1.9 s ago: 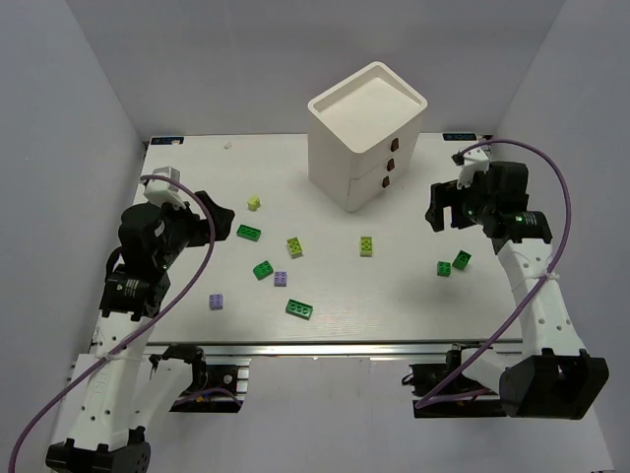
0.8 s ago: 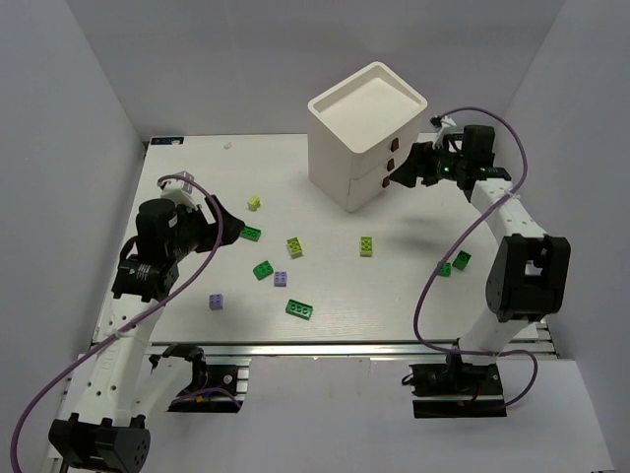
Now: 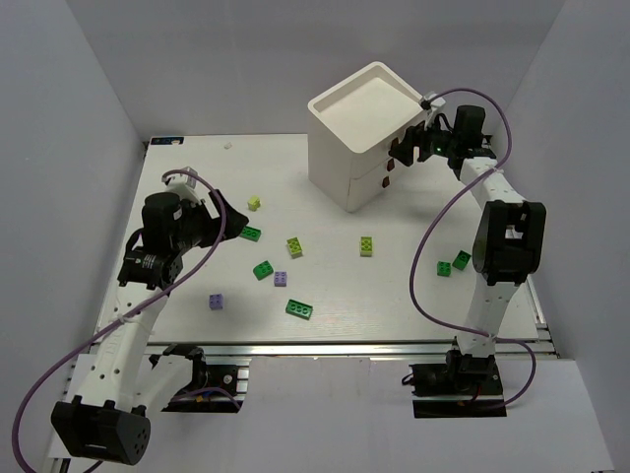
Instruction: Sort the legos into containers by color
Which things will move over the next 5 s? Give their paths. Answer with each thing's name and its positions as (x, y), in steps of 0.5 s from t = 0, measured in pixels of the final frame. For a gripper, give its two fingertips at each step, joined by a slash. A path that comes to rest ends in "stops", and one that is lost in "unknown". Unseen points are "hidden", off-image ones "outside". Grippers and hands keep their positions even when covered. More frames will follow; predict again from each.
white drawer with brown tab: (375, 129) (375, 128) (375, 128) (375, 128) (375, 128) (375, 128) (373, 127) (370, 126) (370, 128) (381, 140) (388, 149)
robot's left gripper: (220, 225)/(246, 218) (220, 224)/(247, 217) (222, 224)/(248, 216) (229, 225)/(254, 217) (229, 224)/(254, 216) (230, 224)/(254, 216) (230, 226)/(255, 217) (231, 226)/(255, 217) (231, 225)/(255, 217) (234, 226)/(258, 217) (238, 223)/(262, 214)
robot's right gripper: (389, 152)/(404, 141) (395, 144)/(401, 140) (395, 150)/(396, 150) (402, 162)/(420, 151) (396, 140)/(411, 129) (393, 143)/(406, 132) (385, 146)/(395, 137) (387, 144)/(387, 144) (389, 150)/(389, 150) (404, 165)/(404, 165) (409, 171)/(409, 171)

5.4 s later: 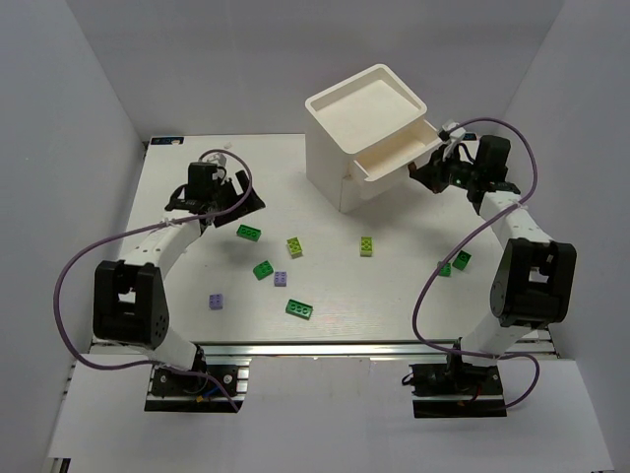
small lime lego brick: hidden (254, 203) (254, 203) (255, 203) (264, 193) (291, 161) (352, 137) (382, 151) hidden hidden hidden
robot's left gripper: (238, 215)/(263, 205) (236, 203)/(260, 191) (243, 208)/(263, 198) (250, 209)/(261, 204) (252, 209)/(261, 205) (281, 172)/(291, 170) (356, 140)/(365, 139) (376, 160)/(385, 159) (374, 156)/(388, 152) (313, 170)/(338, 167) (266, 236)/(293, 230)
robot's right gripper: (412, 174)/(413, 174) (409, 201)/(422, 189) (411, 222)/(420, 209) (411, 228)/(420, 215) (410, 232)/(419, 218) (410, 237)/(418, 223) (409, 236)/(418, 223) (410, 235)/(420, 220) (406, 241)/(418, 219) (383, 269)/(385, 240) (375, 261)/(374, 233)

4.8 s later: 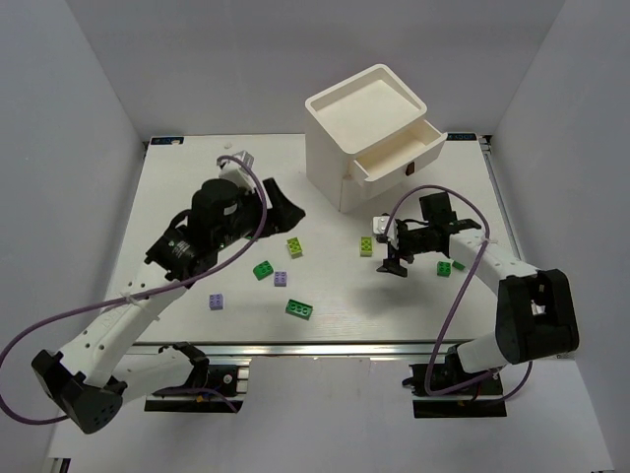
lime lego brick: (366, 246) (366, 246) (366, 246) (366, 246) (366, 246) (365, 242) (369, 200) (376, 164) stops
lime lego brick: (294, 247) (294, 247) (294, 247) (294, 247) (294, 247) (294, 247) (294, 247) (294, 247) (294, 247) (294, 246) (313, 220)
robot's left gripper: (276, 215)/(303, 211) (259, 244)/(286, 237) (255, 254)/(281, 245) (255, 255)/(281, 246) (255, 256)/(281, 246) (263, 261)/(289, 251) (277, 254)/(304, 247) (283, 248)/(311, 242) (286, 242)/(315, 237) (283, 246)/(311, 241) (288, 243)/(308, 241)
robot's right gripper: (376, 269)/(376, 240) (372, 246)/(370, 218) (368, 259)/(364, 232) (367, 258)/(365, 232) (366, 256)/(365, 241) (366, 259)/(364, 242) (367, 185)/(378, 170) (374, 157)/(389, 148) (375, 155)/(398, 142) (401, 174)/(412, 166) (404, 189)/(417, 178)

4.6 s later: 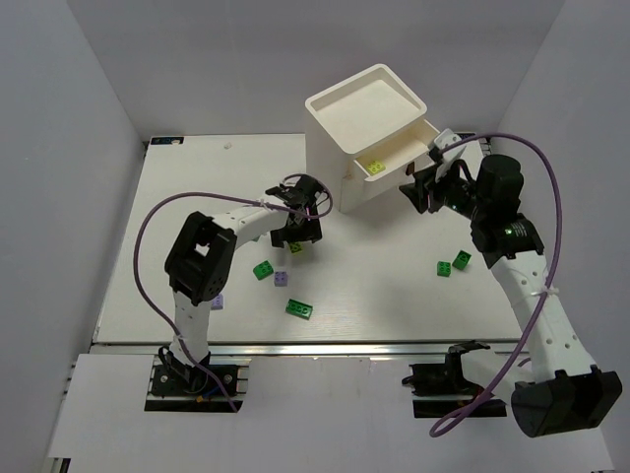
white drawer with brown tab: (391, 152) (391, 152) (391, 152) (391, 152) (391, 152) (391, 152) (391, 152) (388, 149) (380, 140) (371, 131) (364, 125)
lime lego brick: (375, 168) (375, 168) (375, 168) (375, 168) (375, 168) (375, 168) (375, 168) (372, 165) (365, 157) (358, 151) hidden
lime lego brick: (294, 245) (321, 210) (348, 174) (372, 146) (371, 163) (370, 165) (370, 165) (368, 162) (360, 155) (355, 150) hidden
robot's left gripper: (283, 245)/(311, 241) (292, 243)/(304, 241) (319, 206)/(331, 205) (373, 134)/(384, 134) (373, 149)/(391, 148) (379, 136)/(379, 136) (277, 191)/(298, 190) (250, 237)/(276, 231) (244, 246)/(269, 237) stops
robot's right gripper: (400, 185)/(413, 174) (406, 189)/(418, 179) (412, 196)/(421, 189) (422, 197)/(422, 197) (419, 207)/(424, 205) (410, 210)/(410, 210) (416, 191)/(416, 191) (411, 176)/(411, 176) (401, 167)/(401, 167) (389, 150)/(389, 150) (378, 147)/(382, 148)

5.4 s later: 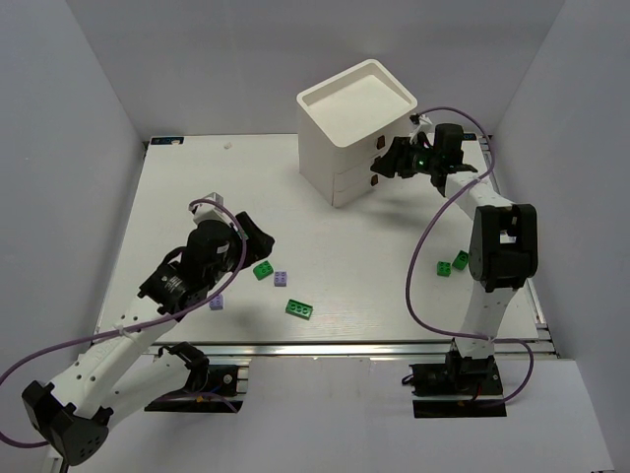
white drawer with brown tab: (361, 147) (361, 147) (361, 147) (366, 151) (375, 162) (385, 172) stops
long green lego brick: hidden (249, 233) (249, 233) (249, 233) hidden hidden (249, 233) (251, 233) (270, 224) (343, 158) (381, 159)
robot's left gripper: (245, 250)/(271, 239) (247, 251)/(273, 240) (249, 253)/(275, 242) (253, 251)/(279, 240) (258, 253)/(286, 241) (249, 250)/(276, 234) (243, 240)/(264, 221) (245, 238)/(253, 230) (268, 228)/(277, 222) (347, 148)/(356, 151) (376, 158)/(386, 163)
robot's right gripper: (372, 167)/(384, 166) (372, 170)/(385, 165) (375, 161)/(379, 159) (380, 163)/(380, 163) (401, 185)/(401, 185) (410, 194)/(425, 188) (422, 212)/(440, 202) (424, 210)/(443, 199) (444, 205)/(444, 205) (452, 205)/(452, 205) (448, 210)/(465, 207)

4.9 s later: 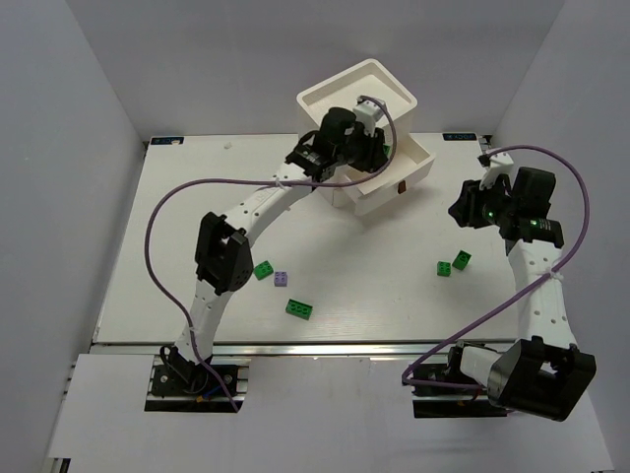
long green lego brick: (382, 154) (375, 183) stops
small green lego brick: (462, 260) (462, 260) (462, 260) (462, 260) (462, 260) (462, 260) (460, 254) (450, 211) (415, 191) (387, 199) (377, 206)
robot's left gripper: (378, 155)/(387, 160) (368, 157)/(391, 168) (347, 148)/(365, 155) (300, 215)/(324, 221) (296, 220)/(320, 224) (295, 222)/(319, 225) (293, 224)/(318, 226) (304, 222)/(327, 225) (345, 215)/(360, 217) (360, 203)/(368, 200) (365, 205)/(371, 199)
robot's right gripper: (450, 209)/(463, 207) (444, 214)/(474, 209) (449, 234)/(478, 233) (451, 249)/(467, 237) (458, 258)/(470, 240) (456, 264)/(466, 249) (459, 261)/(463, 254) (455, 229)/(460, 223) (413, 195)/(415, 188) (388, 211)/(388, 199) (382, 209)/(382, 196)

